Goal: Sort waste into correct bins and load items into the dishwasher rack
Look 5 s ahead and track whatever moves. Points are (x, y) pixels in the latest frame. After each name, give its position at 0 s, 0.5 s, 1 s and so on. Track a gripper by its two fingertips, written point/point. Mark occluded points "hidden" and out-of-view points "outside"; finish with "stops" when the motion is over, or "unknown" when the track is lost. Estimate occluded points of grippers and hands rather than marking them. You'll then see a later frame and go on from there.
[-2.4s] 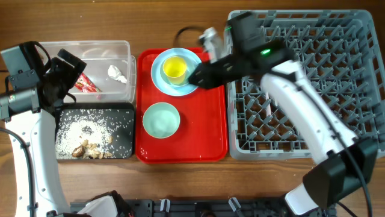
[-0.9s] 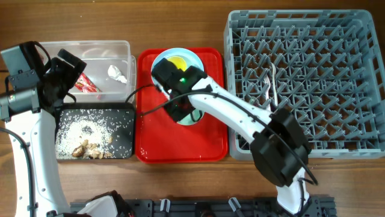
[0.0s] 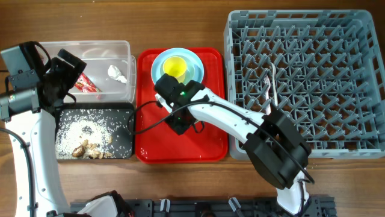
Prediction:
pale green bowl: hidden (192, 112) (244, 34) (251, 25) (251, 28) stops
robot's right gripper: (178, 127)/(182, 123) (175, 125)/(176, 125) (242, 36)/(242, 36) (244, 21)/(244, 21) (271, 23)/(269, 27) (295, 21)/(295, 28) (212, 36)/(227, 29) (158, 80)/(169, 69) (164, 75)/(171, 69) (169, 75)/(170, 74) (177, 51)/(178, 51)

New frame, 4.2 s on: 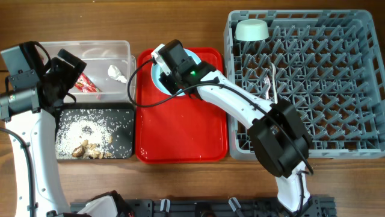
yellow cup: hidden hidden (227, 53) (233, 59) (229, 61) (247, 60) (246, 63) (245, 65) (244, 68) stops
robot's right gripper: (167, 77)/(172, 72) (170, 74)/(170, 74) (210, 46)/(210, 46) (237, 55)/(237, 55) (237, 62)/(237, 62) (256, 75)/(257, 75) (271, 72)/(272, 73) (238, 74)/(248, 72) (232, 85)/(240, 84) (231, 88)/(235, 87) (232, 89)/(234, 89)

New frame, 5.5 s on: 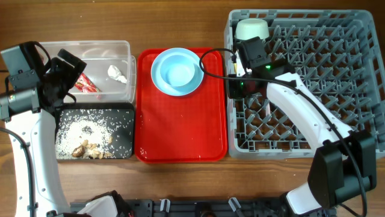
light blue bowl: (177, 71) (177, 71) (177, 71) (177, 71) (177, 71) (177, 71) hidden (179, 71) (179, 71) (183, 65) (200, 35)
robot's right gripper: (232, 90)/(234, 90) (217, 51)/(224, 50) (155, 87)/(164, 77) (163, 82)/(170, 74) (168, 84)/(173, 77) (170, 88)/(175, 83) (168, 81)/(173, 76) (172, 84)/(176, 80) (172, 83)/(176, 80) (173, 85)/(176, 82) (169, 55)/(170, 55)

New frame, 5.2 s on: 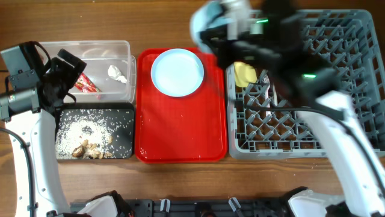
light blue bowl: (206, 25) (253, 65) (260, 86) (268, 96) (276, 96) (273, 108) (274, 111) stops
white plastic fork: (268, 96) hidden hidden hidden (268, 96) (274, 90) (277, 102) hidden hidden (277, 104) (277, 104)
robot's right gripper: (206, 36)/(206, 36) (258, 76)/(258, 76) (268, 90)/(268, 90) (271, 89)/(272, 92) (285, 88)/(290, 95) (284, 99)/(286, 102) (283, 91)/(288, 98) (287, 85)/(301, 92) (166, 93)/(182, 81) (161, 93)/(174, 78) (165, 95)/(170, 88)

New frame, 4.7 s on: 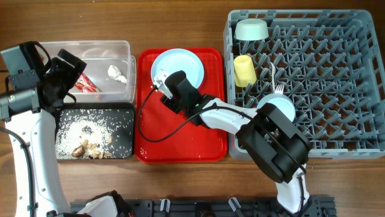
light blue plate: (177, 72) (179, 74) (232, 25) (247, 37) (262, 49) (268, 54) (272, 54) (283, 54) (290, 55) stops
robot's right gripper: (164, 94)/(173, 83) (166, 92)/(166, 92) (230, 28)/(231, 28) (277, 38)/(277, 38) (298, 33)/(300, 43) (258, 28)/(263, 27) (264, 52)/(264, 52) (291, 53)/(292, 53) (287, 28)/(325, 32) (283, 29)/(320, 33) (306, 35)/(350, 39)

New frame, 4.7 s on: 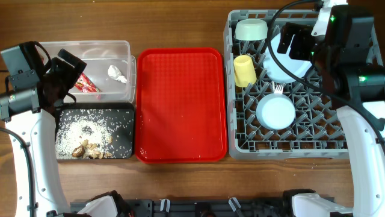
robot's left gripper: (62, 87)/(80, 60) (63, 87)/(80, 60) (63, 87)/(80, 60) (63, 87)/(80, 60) (63, 87)/(80, 60) (63, 87)/(80, 60) (71, 111)/(92, 83) (94, 120)/(116, 108) (96, 111)/(119, 108) (101, 111)/(123, 108) (98, 115)/(129, 114)
robot's right gripper: (283, 29)/(320, 33) (323, 60)/(373, 60) (298, 104)/(336, 98) (264, 113)/(294, 107) (259, 117)/(291, 107) stops

